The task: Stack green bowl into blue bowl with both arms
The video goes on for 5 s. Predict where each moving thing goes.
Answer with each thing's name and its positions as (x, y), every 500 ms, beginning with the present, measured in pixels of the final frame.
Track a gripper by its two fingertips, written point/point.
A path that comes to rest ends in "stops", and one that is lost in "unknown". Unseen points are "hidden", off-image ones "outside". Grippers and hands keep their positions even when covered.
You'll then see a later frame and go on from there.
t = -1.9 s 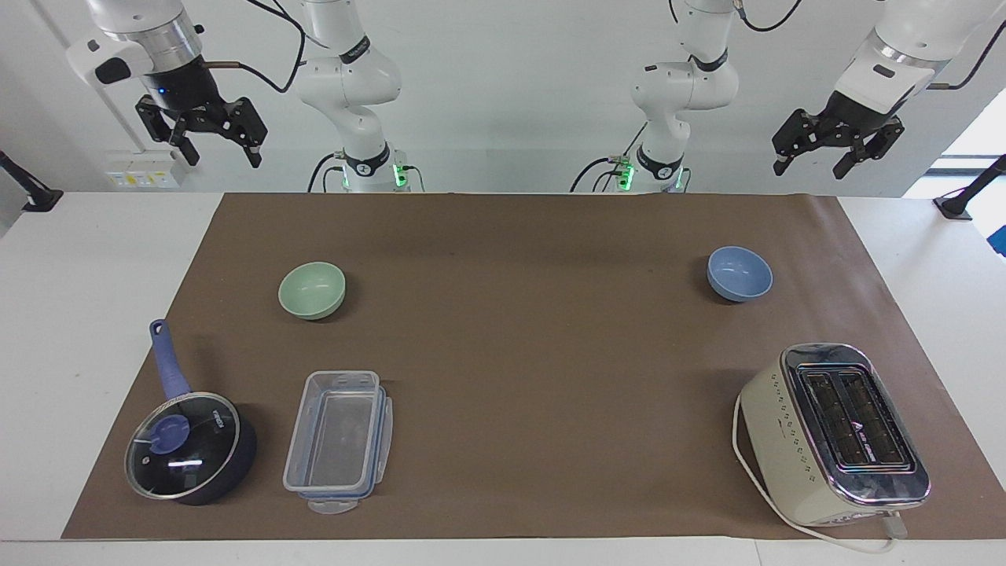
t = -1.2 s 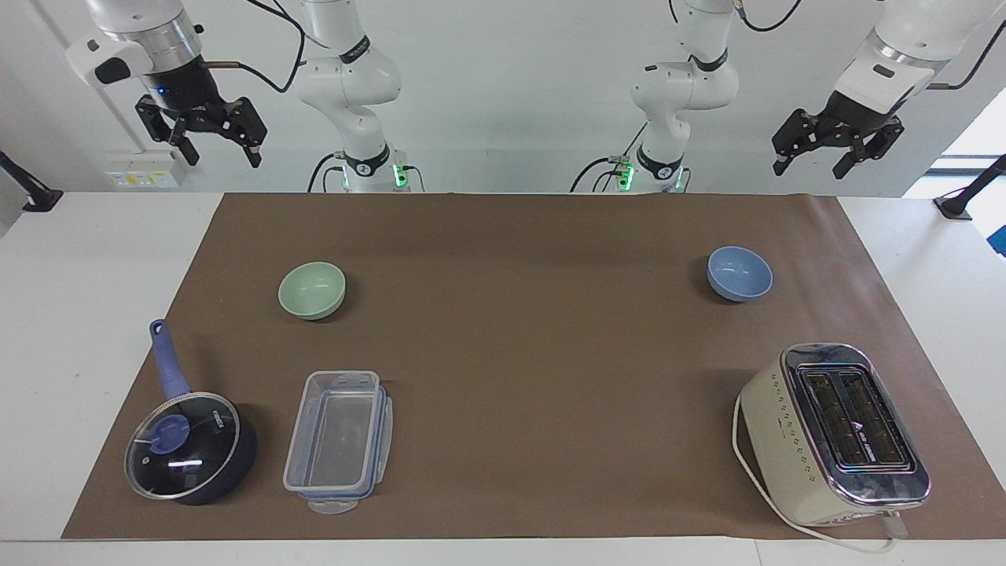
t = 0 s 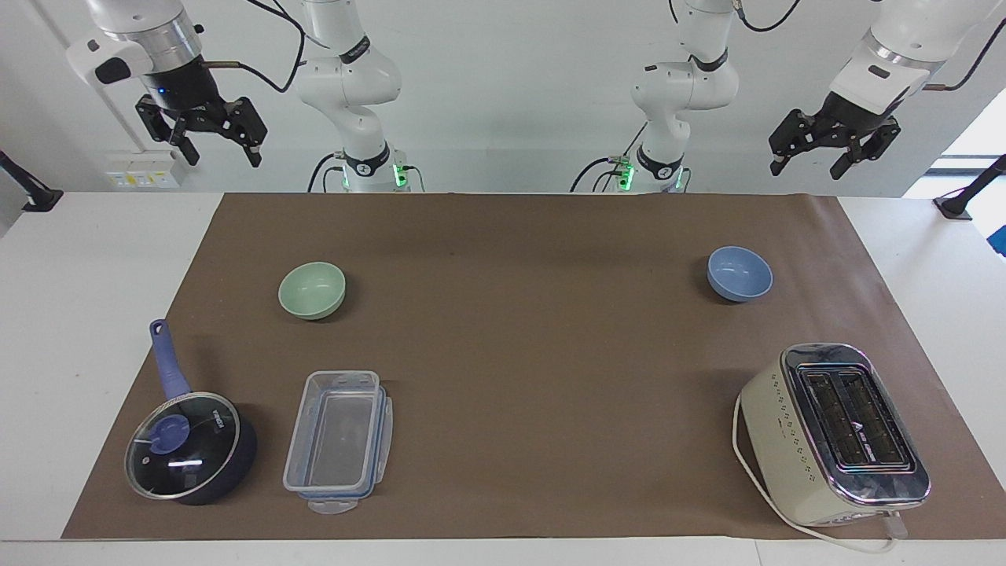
blue bowl: (739, 274) (739, 274) (739, 274) (739, 274) (739, 274) (735, 269) (699, 265) (621, 267) (557, 273) (525, 280) (525, 281)
robot's left gripper: (778, 171)/(834, 174) (766, 189)/(818, 192) (765, 235)/(810, 238) (752, 261)/(786, 264) (753, 273)/(777, 274) (762, 273)/(764, 273) (736, 267)/(738, 267) (651, 267)/(653, 267) (565, 274)/(567, 274) (550, 282)/(551, 282) (536, 280)/(564, 281)
robot's right gripper: (197, 161)/(255, 163) (197, 161)/(255, 163) (196, 161)/(255, 163) (197, 161)/(255, 163) (197, 161)/(255, 163) (196, 161)/(254, 163) (205, 169)/(261, 171) (222, 221)/(274, 223) (240, 282)/(288, 279) (258, 298)/(302, 292) (260, 297)/(302, 289)

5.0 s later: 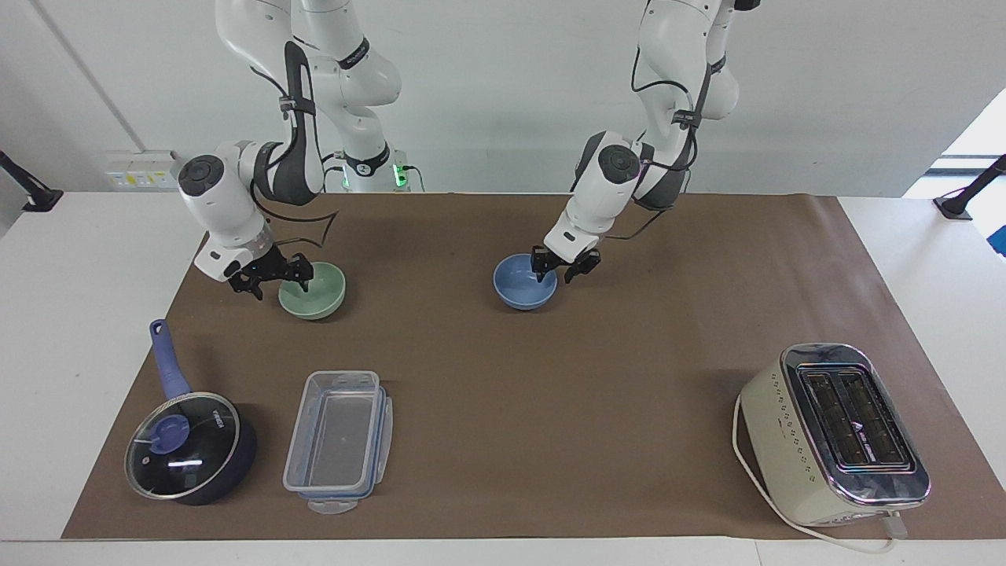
green bowl: (311, 291) (311, 291) (311, 291) (308, 294) (299, 273) (327, 250) (415, 254) (481, 262) (512, 260) (524, 263) (528, 271)
robot's left gripper: (538, 280)/(563, 281) (556, 254)/(597, 258) (666, 221)/(716, 226) (751, 187)/(806, 193) (773, 186)/(832, 191) stops
robot's right gripper: (262, 297)/(304, 290) (257, 297)/(299, 289) (273, 298)/(291, 295) (277, 301)/(278, 300) (258, 281)/(260, 280) (285, 260)/(287, 260) (381, 261)/(383, 261) (448, 264)/(450, 264) (482, 265)/(484, 265) (493, 269)/(495, 268) (497, 278)/(499, 278)

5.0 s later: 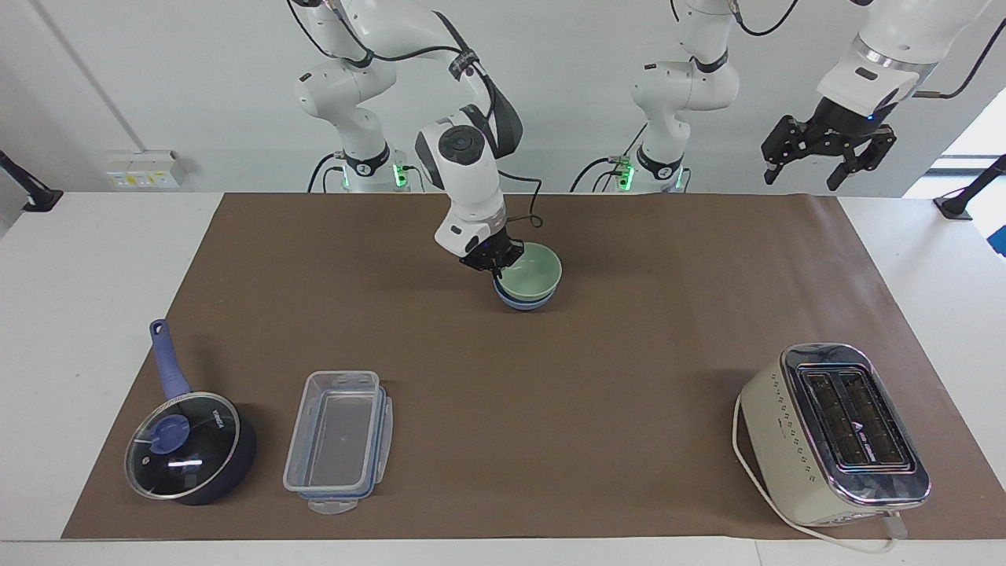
robot's right gripper: (497, 277)/(499, 277) (497, 279)/(499, 279) (496, 280)/(498, 280) (495, 280)/(497, 280) (495, 280)/(497, 279) (487, 281)/(508, 278) (433, 279)/(478, 276) (353, 254)/(400, 254) (292, 215)/(338, 221) (227, 217)/(273, 222) (191, 213)/(243, 219)

